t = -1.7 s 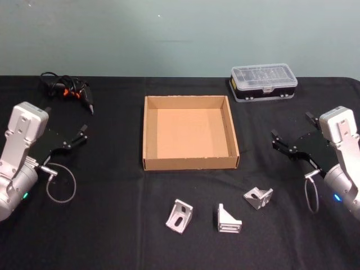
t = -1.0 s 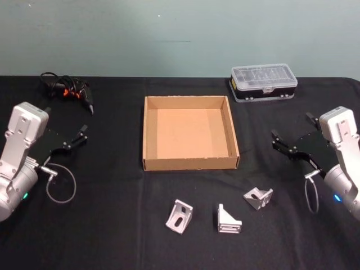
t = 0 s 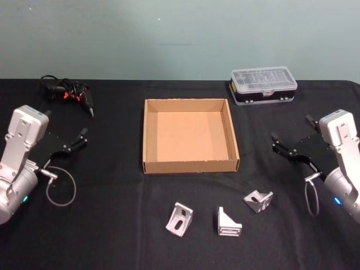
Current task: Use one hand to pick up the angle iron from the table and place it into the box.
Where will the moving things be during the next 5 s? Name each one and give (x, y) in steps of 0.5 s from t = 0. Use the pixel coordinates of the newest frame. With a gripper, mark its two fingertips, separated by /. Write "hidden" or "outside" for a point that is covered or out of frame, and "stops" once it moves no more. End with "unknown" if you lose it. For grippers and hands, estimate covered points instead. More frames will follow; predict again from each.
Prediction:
silver angle bracket: (259, 199) (259, 199) (259, 199) (259, 199) (259, 199) (259, 199) (259, 199) (259, 199) (259, 199) (257, 178) (256, 152)
robot's right gripper: (275, 134)/(307, 117) (281, 130)/(313, 113) (291, 140)/(324, 120) (286, 173)/(314, 151) (272, 212)/(296, 188) (264, 213)/(287, 189) (256, 212)/(279, 187) (254, 210)/(277, 186) (256, 203)/(270, 188) (258, 199)/(269, 188) (259, 169)/(270, 158)

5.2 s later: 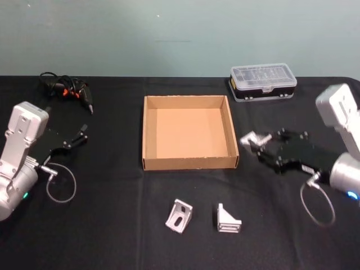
silver angle bracket: (255, 141) (230, 130) (215, 131) (210, 138) (211, 147) stops
robot's right gripper: (254, 146)/(266, 134) (230, 127)/(241, 115) (212, 132)/(222, 121) (210, 138)/(219, 127) (210, 140)/(228, 119) (226, 134)/(247, 109) (251, 154)/(271, 125) (254, 212)/(265, 175) (245, 238)/(251, 199) (238, 242)/(244, 203) (230, 242)/(236, 204)

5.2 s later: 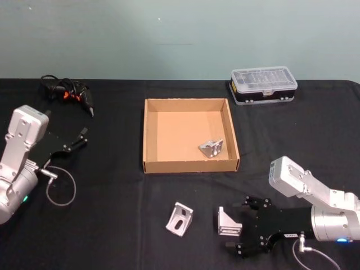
silver angle bracket: (228, 222) (228, 222) (228, 221) (226, 210) (218, 170) (206, 137) (193, 123) (186, 131) (185, 140) (188, 150) (188, 150)
robot's right gripper: (230, 244)/(236, 206) (232, 241)/(237, 212) (236, 229)/(238, 219) (236, 225)/(237, 221) (233, 187)/(234, 183) (211, 138)/(213, 135) (200, 125)/(202, 122) (191, 137)/(193, 134) (189, 145)/(192, 141) (190, 145)/(202, 130) (204, 150)/(222, 123)

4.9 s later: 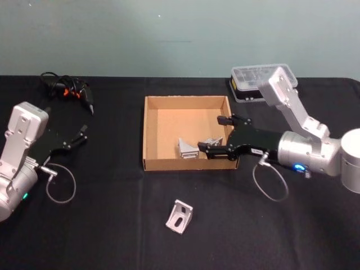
silver angle bracket: (179, 217) (179, 217) (179, 217) (179, 217) (179, 217) (179, 217) (180, 218) (181, 217) (187, 180) (207, 123) (210, 109)
robot's right gripper: (201, 146)/(218, 122) (207, 168)/(223, 137) (190, 202)/(207, 170) (180, 215)/(196, 183) (175, 220)/(190, 188) (174, 220)/(186, 194) (178, 214)/(183, 202) (182, 207)/(184, 204) (187, 176)/(189, 173) (215, 106)/(218, 104) (221, 93)/(223, 91)

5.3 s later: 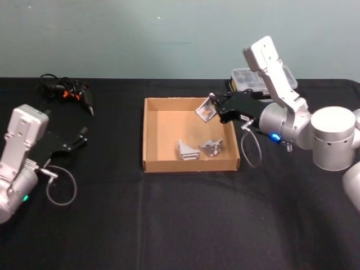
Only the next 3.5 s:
silver angle bracket: (208, 108) (205, 116) (202, 124) (200, 129) stops
robot's right gripper: (214, 98)/(216, 96) (206, 110)/(208, 108) (204, 116)/(207, 114) (199, 115)/(210, 106) (193, 111)/(216, 89) (213, 111)/(241, 85) (236, 130)/(267, 107) (236, 129)/(266, 106)

